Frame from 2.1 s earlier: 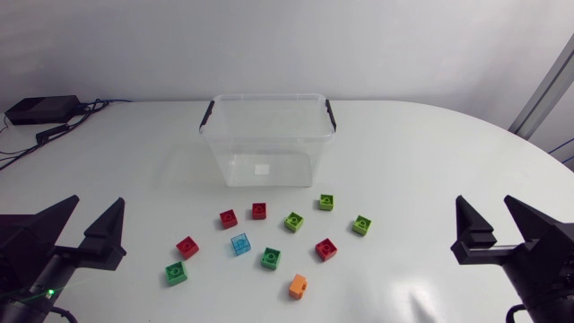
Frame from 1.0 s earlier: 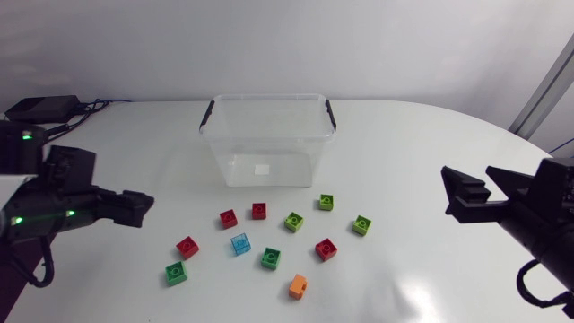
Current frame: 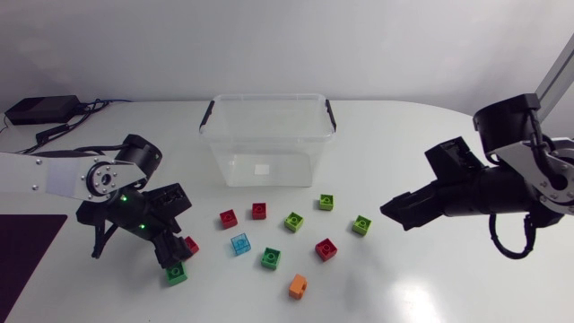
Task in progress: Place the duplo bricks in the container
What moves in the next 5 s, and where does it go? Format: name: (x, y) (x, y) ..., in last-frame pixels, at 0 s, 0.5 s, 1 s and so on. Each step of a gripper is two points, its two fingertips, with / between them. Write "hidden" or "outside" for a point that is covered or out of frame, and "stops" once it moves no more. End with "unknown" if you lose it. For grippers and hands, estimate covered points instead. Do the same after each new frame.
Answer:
red duplo brick: (187, 248) (191, 242) (195, 179) (211, 164) (231, 160) (239, 159) stops
lime green duplo brick: (361, 225) (361, 225) (361, 225) (350, 187) (338, 139) (313, 132) (279, 153) (252, 169) (252, 169) (252, 169) (251, 175)
dark green duplo brick: (176, 274) (174, 275) (174, 275) (174, 275) (174, 275) (175, 272) (177, 267) (183, 241) (203, 131) (242, 147) (249, 159)
red duplo brick: (326, 249) (326, 249) (326, 249) (326, 249) (326, 249) (326, 249) (326, 249) (326, 249) hidden (327, 193) (312, 129)
robot's left gripper: (180, 237)/(191, 264) (186, 248)/(190, 260) (185, 191)/(190, 203) (228, 110)/(237, 118) (207, 104)/(231, 123) (165, 193)/(183, 225) (168, 255)/(176, 293) (181, 262)/(184, 277) (195, 142)/(202, 155) (236, 106)/(252, 119) (201, 128)/(225, 156)
robot's right gripper: (379, 212)/(410, 199) (357, 229)/(383, 211) (355, 236)/(374, 220) (368, 223)/(376, 216) (348, 146)/(358, 139) (306, 114)/(316, 108) (315, 140)/(344, 121) (322, 241)/(350, 216) (319, 259)/(339, 240) (332, 230)/(342, 221) (310, 117)/(322, 111)

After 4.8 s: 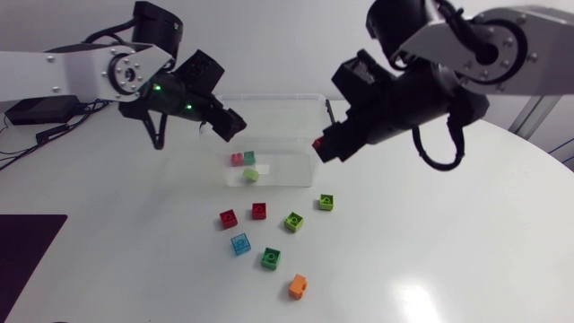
red duplo brick: (323, 144) (295, 106) (283, 163) stops
red duplo brick: (228, 218) (228, 218) (228, 218) (221, 200) (221, 185) (231, 176) (241, 167) stops
lime green duplo brick: (326, 202) (326, 202) (326, 202) hidden hidden hidden (485, 321) (485, 321) (485, 321) hidden hidden
robot's left gripper: (221, 112)/(246, 133) (192, 195)/(207, 230) (213, 211)/(222, 243) (229, 217)/(233, 232) (210, 148)/(216, 161) (236, 110)/(244, 120) (221, 103)/(245, 128) (192, 128)/(215, 165) (186, 156)/(205, 193) (186, 165)/(202, 202) (189, 170)/(205, 208)
robot's right gripper: (320, 150)/(332, 143) (291, 107)/(302, 102) (299, 132)/(330, 116) (322, 198)/(351, 179) (313, 209)/(340, 195) (327, 208)/(337, 203) (356, 189)/(370, 183) (426, 260)/(462, 246) (468, 319)/(507, 303) outside/(504, 321) outside

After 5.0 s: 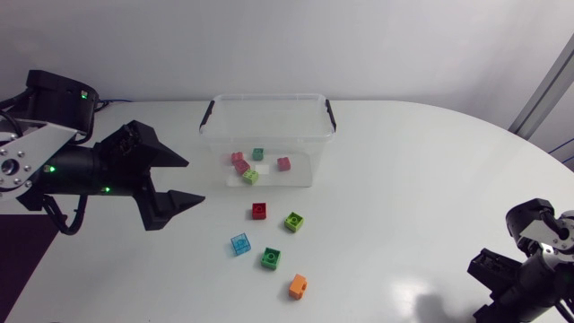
red duplo brick: (283, 164) (283, 164) (283, 164) (283, 164) (273, 163) stops
lime green duplo brick: hidden hidden hidden (317, 113) (302, 149) (301, 159) stops
translucent blue duplo brick: (240, 244) (240, 244) (240, 244) (239, 242) (218, 177) (231, 119) (244, 140) (248, 155) stops
red duplo brick: (259, 211) (259, 211) (259, 211) (259, 211) (259, 211) (259, 211) (259, 211) (259, 211) (259, 211) (258, 212) (252, 177)
robot's left gripper: (189, 170)/(205, 208) (216, 211)/(225, 250) (242, 233)/(246, 271) (253, 238)/(256, 258) (231, 201)/(235, 216) (236, 85)/(244, 95) (230, 92)/(251, 113) (217, 147)/(232, 183) (247, 197)/(253, 231) (260, 200)/(264, 227) (246, 195)/(248, 206)
robot's right gripper: outside (442, 238)/(452, 230) (370, 156)/(380, 149) (307, 109)/(317, 104) (295, 125)/(321, 109) (303, 211)/(327, 184) (288, 237)/(309, 213) (291, 229)/(300, 218) (312, 191)/(320, 182) (302, 124)/(314, 116) (283, 132)/(306, 119)

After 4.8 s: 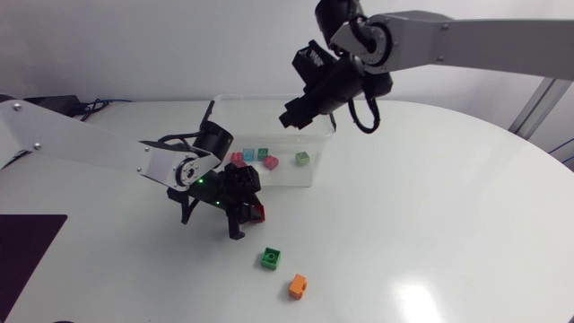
red duplo brick: (257, 214) (245, 123) (249, 117) (256, 157) (257, 164) (257, 164) hidden hidden (257, 164) (259, 166) (262, 170)
orange duplo brick: (298, 286) (298, 286) (298, 286) (298, 286) hidden (336, 217) (344, 196) (328, 181) (306, 168) (298, 164) (299, 168)
dark green duplo brick: (271, 258) (271, 258) (271, 258) (271, 258) (271, 258) (271, 258) (271, 258) (258, 209) (243, 148) (244, 136) (255, 159)
robot's left gripper: (260, 211)/(261, 223) (233, 129)/(237, 142) (251, 96)/(258, 106) (221, 102)/(240, 132) (211, 145)/(225, 183) (261, 222)/(258, 266) (274, 240)/(266, 278) (266, 260)/(262, 274) (242, 192)/(241, 208) (241, 94)/(250, 105) (210, 84)/(238, 107)
robot's right gripper: (289, 123)/(303, 115) (301, 131)/(331, 111) (309, 264)/(329, 228) (294, 303)/(311, 263) (295, 295)/(304, 277) (329, 237)/(338, 224) (342, 219)/(351, 207) (339, 113)/(351, 107) (294, 119)/(311, 111) (307, 104)/(342, 88) (359, 102)/(403, 84)

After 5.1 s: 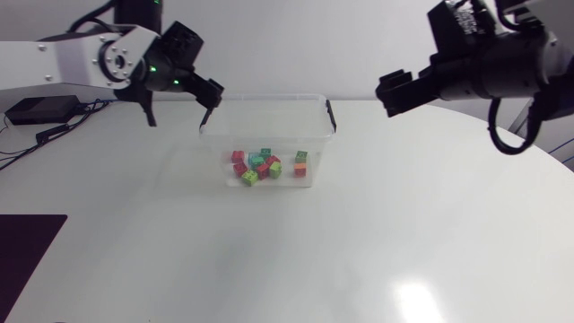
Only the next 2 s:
robot's left gripper: (189, 75)/(221, 98) (94, 82)/(141, 101) (34, 103)/(95, 118) (25, 133)/(90, 143) (36, 159)/(98, 166)
robot's right gripper: (375, 96)/(421, 79) (455, 115)/(512, 104) (476, 152)/(537, 142) (479, 180)/(542, 172) (473, 185)/(534, 181)

